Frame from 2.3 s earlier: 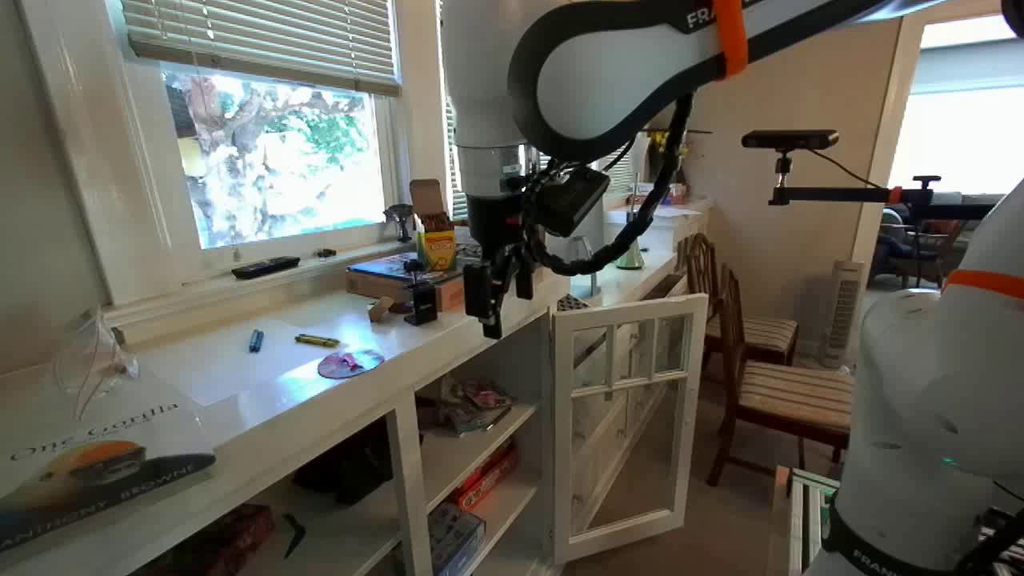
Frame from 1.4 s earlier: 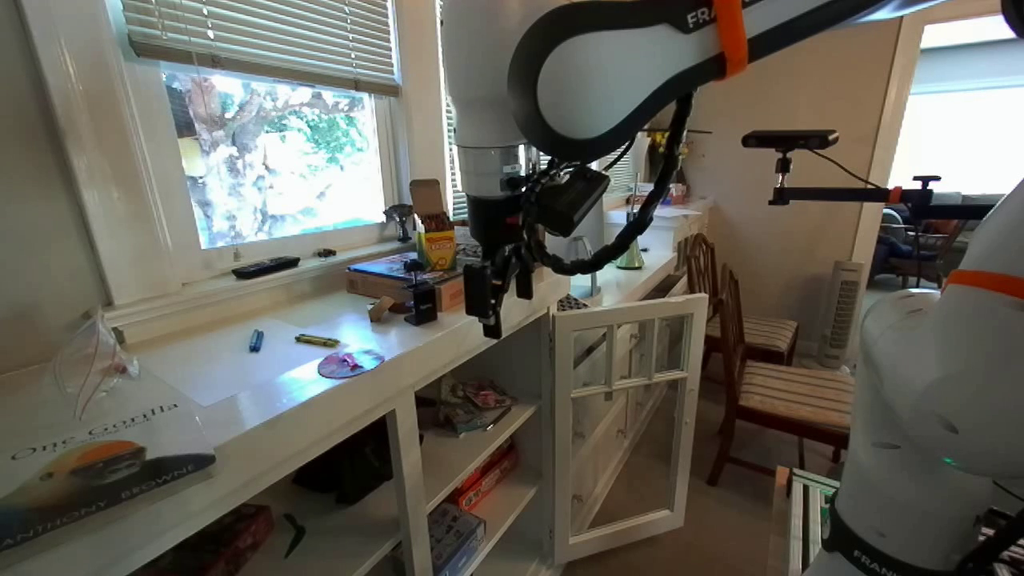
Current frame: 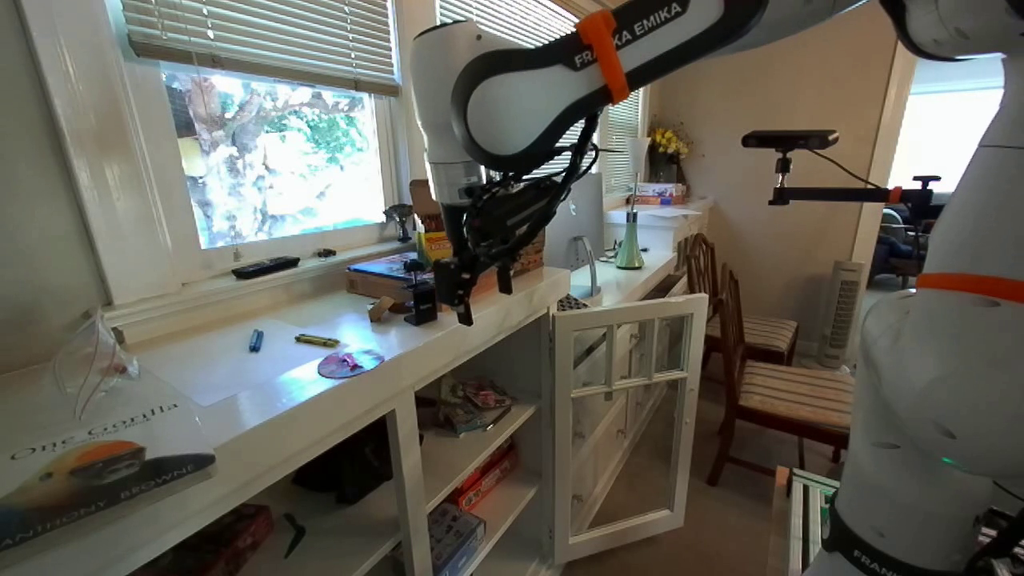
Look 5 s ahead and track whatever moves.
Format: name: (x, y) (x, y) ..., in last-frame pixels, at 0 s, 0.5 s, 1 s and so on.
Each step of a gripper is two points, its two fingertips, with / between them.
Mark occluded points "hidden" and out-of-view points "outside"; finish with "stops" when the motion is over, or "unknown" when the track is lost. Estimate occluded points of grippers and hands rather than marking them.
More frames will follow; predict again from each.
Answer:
gripper: (505, 293)/(470, 322) (482, 300)/(443, 326) (477, 301)/(438, 326) (482, 297)/(437, 318) (460, 308)/(411, 325) (424, 311)/(371, 327) (396, 326)/(341, 345) (390, 338)/(336, 358) (382, 348)/(342, 363) stops

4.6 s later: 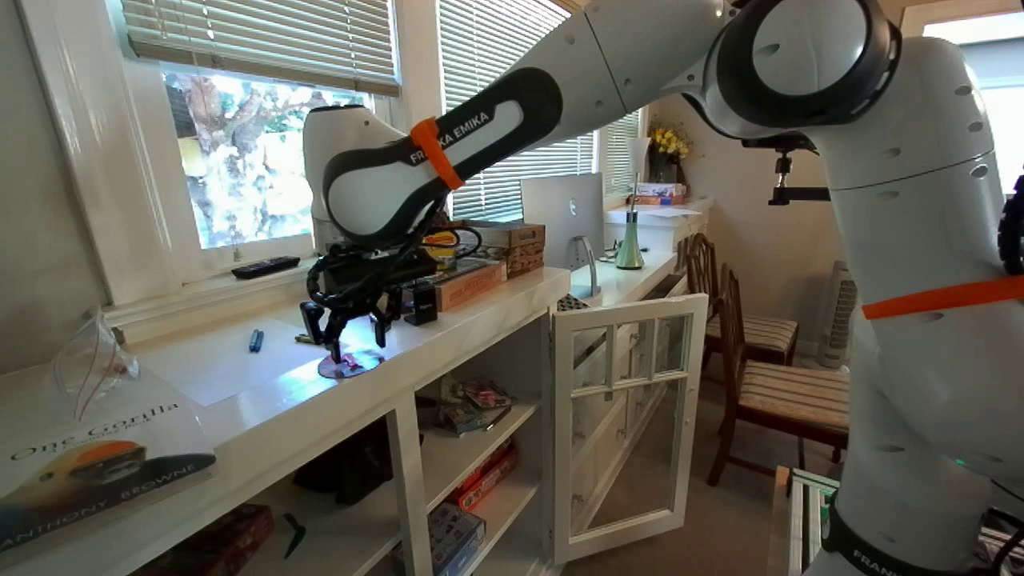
gripper: (380, 344)/(340, 359) (379, 345)/(341, 359) (380, 345)/(346, 357) (380, 344)/(345, 356) (387, 350)/(352, 363) (391, 351)/(357, 364) (398, 345)/(356, 361) (395, 349)/(353, 365) (386, 352)/(345, 367) (375, 354)/(334, 369) (362, 359)/(320, 375)

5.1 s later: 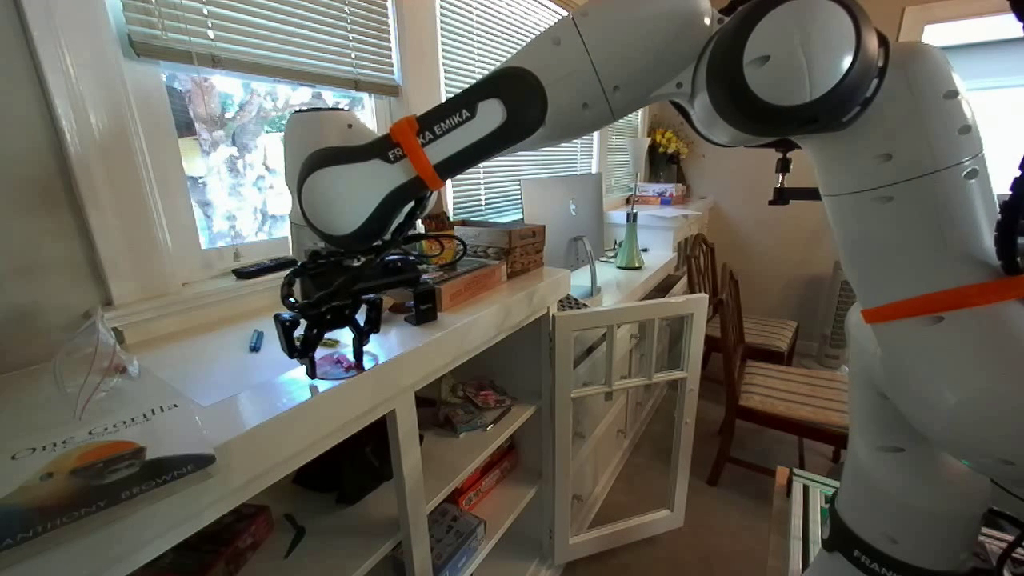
gripper: (358, 360)/(315, 375) (349, 360)/(306, 376) (342, 363)/(301, 378) (340, 363)/(295, 379) (337, 366)/(293, 382) (334, 369)/(289, 386) (327, 369)/(281, 387) (325, 369)/(278, 387) (318, 368)/(272, 386) stops

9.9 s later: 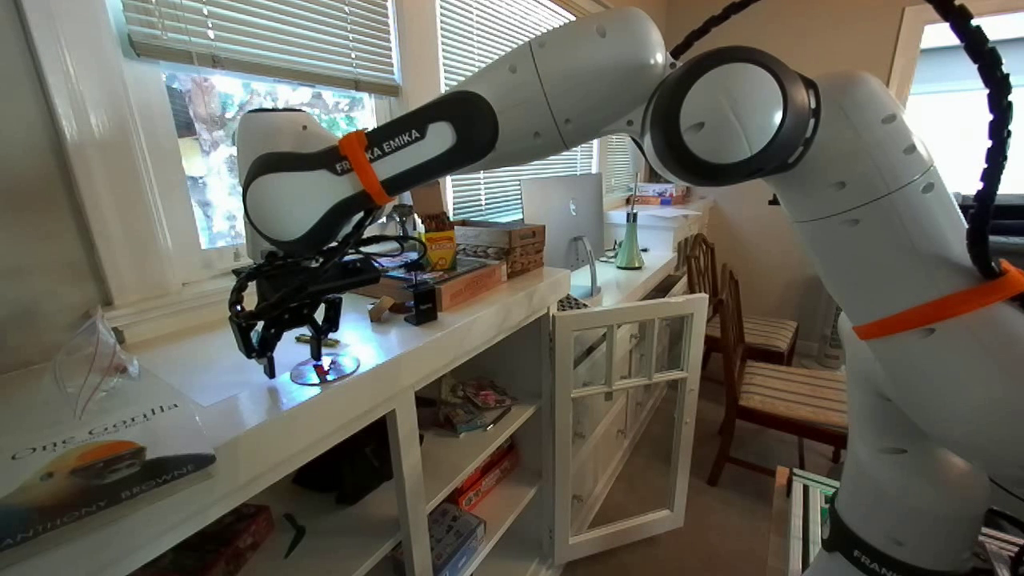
gripper: (316, 358)/(274, 374) (316, 353)/(272, 369) (319, 354)/(277, 370) (323, 357)/(282, 373) (324, 353)/(284, 369) (328, 352)/(289, 367) (338, 348)/(299, 364) (354, 353)/(315, 371) (363, 356)/(325, 374) (366, 354)/(327, 371) (362, 347)/(323, 364)

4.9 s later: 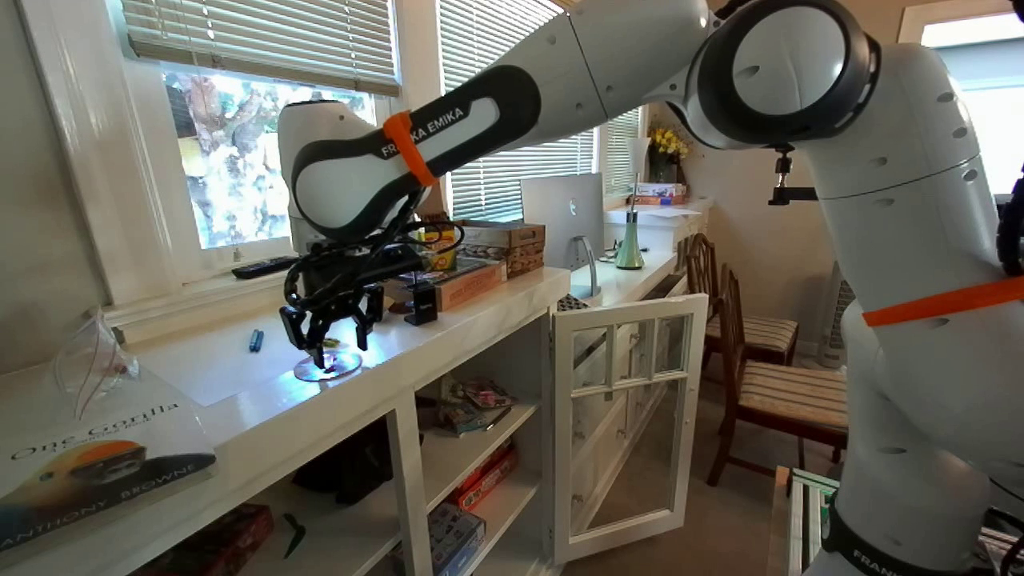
gripper: (362, 348)/(324, 365) (360, 347)/(322, 363) (358, 350)/(321, 365) (357, 349)/(320, 364) (356, 348)/(318, 363) (358, 345)/(321, 360) (360, 344)/(324, 357) (363, 342)/(327, 355) (364, 339)/(329, 351) stops

